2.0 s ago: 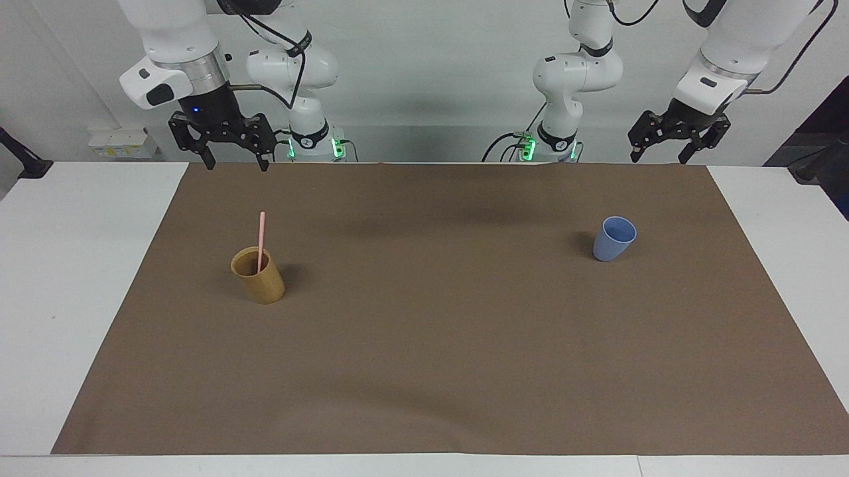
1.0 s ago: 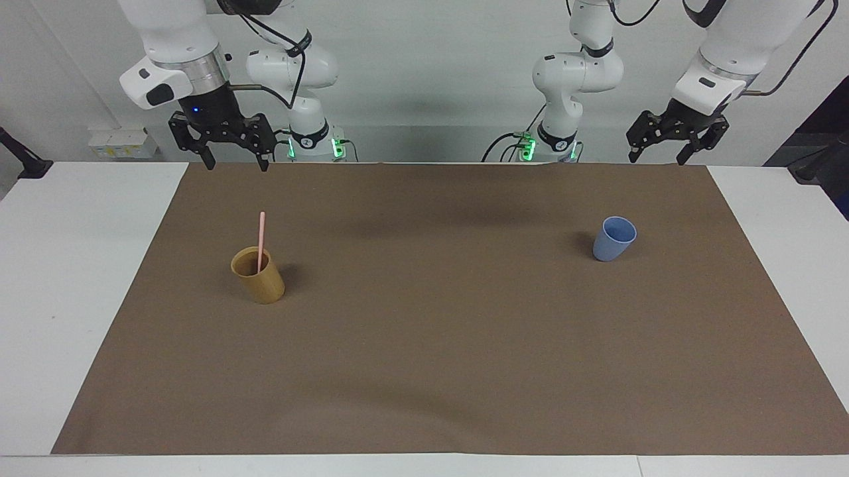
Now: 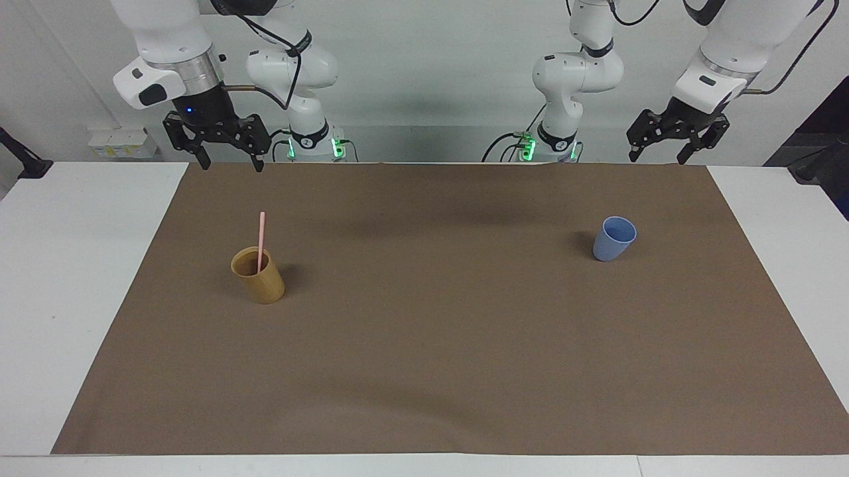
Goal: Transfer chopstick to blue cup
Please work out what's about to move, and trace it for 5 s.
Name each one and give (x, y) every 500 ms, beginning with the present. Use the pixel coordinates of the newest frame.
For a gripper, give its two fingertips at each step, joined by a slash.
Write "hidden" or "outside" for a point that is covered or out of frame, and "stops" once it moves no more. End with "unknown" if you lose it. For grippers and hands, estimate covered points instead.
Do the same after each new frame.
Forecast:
blue cup: (614, 238) (614, 238) (614, 238) (614, 238) (615, 236) (617, 233) (593, 222) (524, 233) (489, 247) (488, 253) (490, 256)
robot's left gripper: (635, 159)/(680, 160) (632, 171)/(673, 171) (635, 206)/(671, 205) (617, 224)/(651, 223) (624, 227)/(638, 227) (632, 227)/(635, 227) (611, 215)/(613, 215) (519, 213)/(521, 212) (502, 239)/(504, 238) (500, 245)/(502, 244) (498, 247)/(505, 244)

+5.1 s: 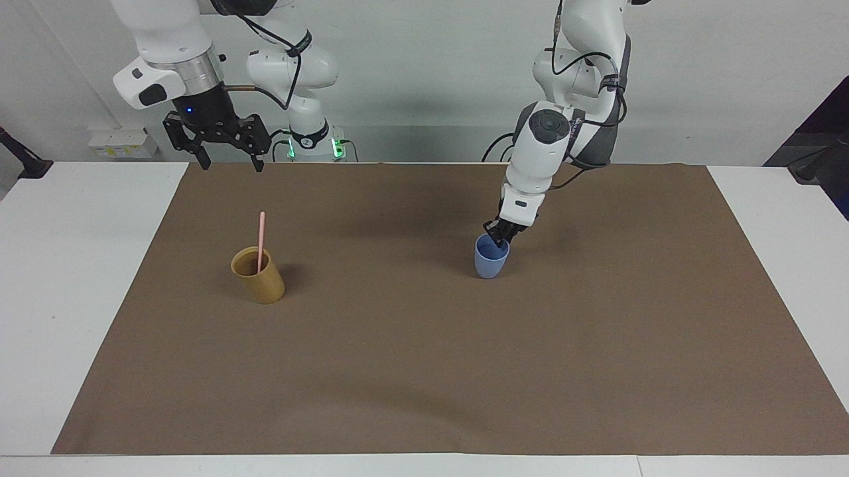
robot's left gripper: (498, 247)/(506, 244) (498, 232)/(522, 223) (580, 190)/(621, 188) (624, 165)/(668, 167) (630, 156)/(675, 158) (635, 156)/(679, 157) (640, 160)/(684, 160) (642, 159)/(686, 160) stops
robot's right gripper: (209, 166)/(258, 168) (208, 166)/(257, 168) (205, 166)/(255, 169) (209, 186)/(258, 189) (222, 210)/(269, 212) (240, 225)/(285, 227) (250, 236)/(294, 239) (246, 232)/(289, 236) (246, 222)/(286, 226) (245, 221)/(283, 225) (255, 224)/(275, 226)

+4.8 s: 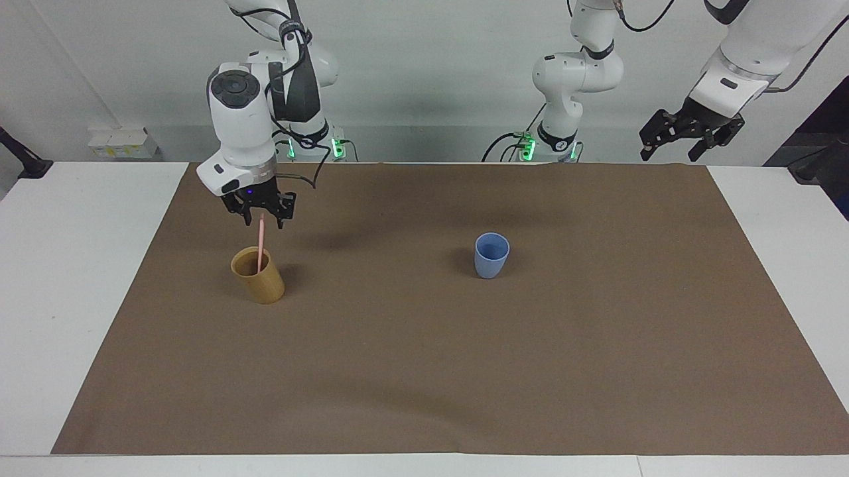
pink chopstick: (260, 253) (261, 253) (262, 253) (262, 252) (248, 242) (247, 225) (259, 205) (320, 183) (412, 177) (483, 192) (492, 194)
robot's right gripper: (249, 222)/(280, 226) (258, 225)/(271, 226) (262, 225)/(267, 226) (261, 225)/(266, 225) (248, 211)/(253, 212) (249, 188)/(254, 189) (251, 166)/(256, 167) (323, 139)/(328, 139) (417, 130)/(421, 131) (486, 152)/(490, 153) (500, 158)/(504, 160)

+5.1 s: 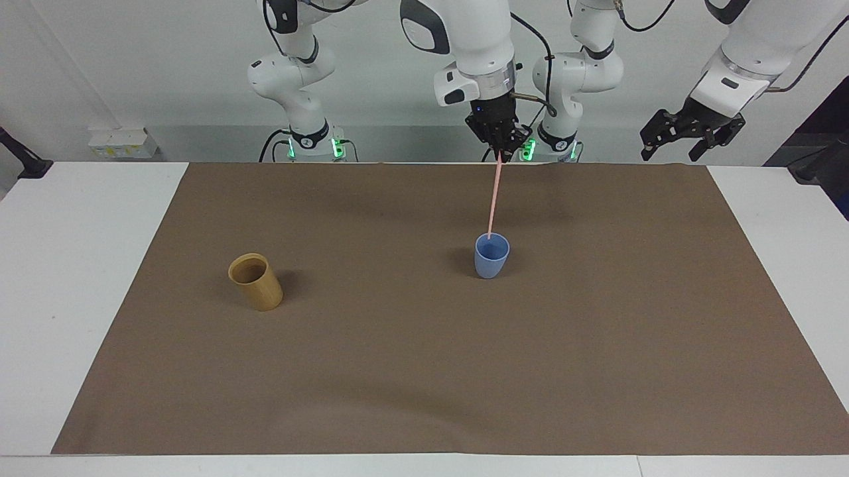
pink chopstick: (495, 195) (503, 207) (499, 212) (497, 227) stops
robot's right gripper: (501, 159)/(505, 160) (508, 173)/(512, 175) (505, 179)/(509, 180) (503, 195)/(507, 196) (501, 203)/(505, 205) (493, 199)/(511, 208) (481, 188)/(513, 204) (417, 181)/(452, 196) (318, 189)/(360, 196) (263, 193)/(311, 195) (250, 189)/(299, 191)

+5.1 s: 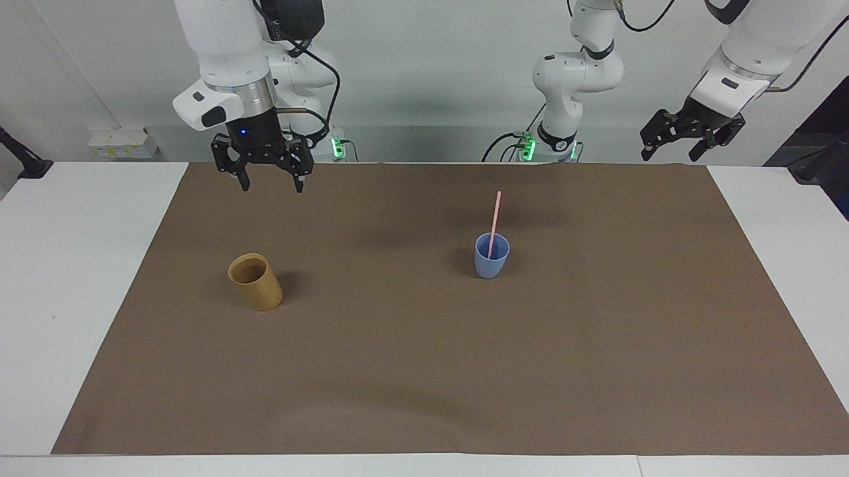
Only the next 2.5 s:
robot's right gripper: (249, 188)/(298, 190) (231, 185)/(280, 188) (229, 180)/(278, 185) stops

